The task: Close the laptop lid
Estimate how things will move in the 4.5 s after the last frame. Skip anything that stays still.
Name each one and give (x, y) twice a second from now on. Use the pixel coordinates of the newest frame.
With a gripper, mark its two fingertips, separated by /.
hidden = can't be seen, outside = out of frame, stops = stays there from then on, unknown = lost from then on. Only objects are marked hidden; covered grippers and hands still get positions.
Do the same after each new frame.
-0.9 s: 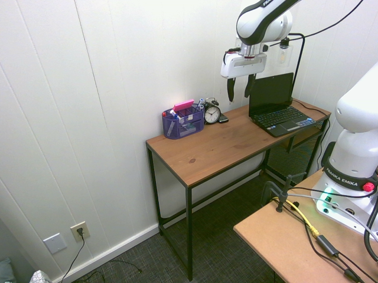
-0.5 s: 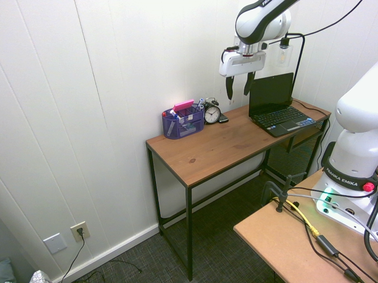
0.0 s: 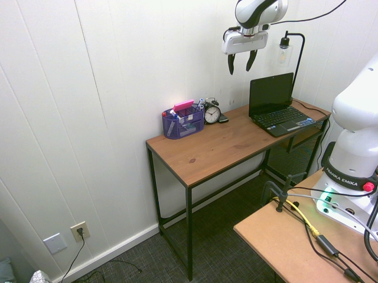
black laptop: (277, 106) (277, 106) (277, 106) (277, 106) (277, 106) (278, 107) (280, 110) (283, 117) (283, 121) (283, 121)
white robot gripper with black fingers: (232, 75)/(247, 71) (240, 70)/(256, 69) (247, 74)/(261, 73) (253, 78)/(265, 78) (258, 84)/(268, 84) (267, 88)/(271, 88) (277, 94)/(279, 94) (283, 108)/(285, 108) (285, 118)/(287, 118) (286, 114)/(288, 114)

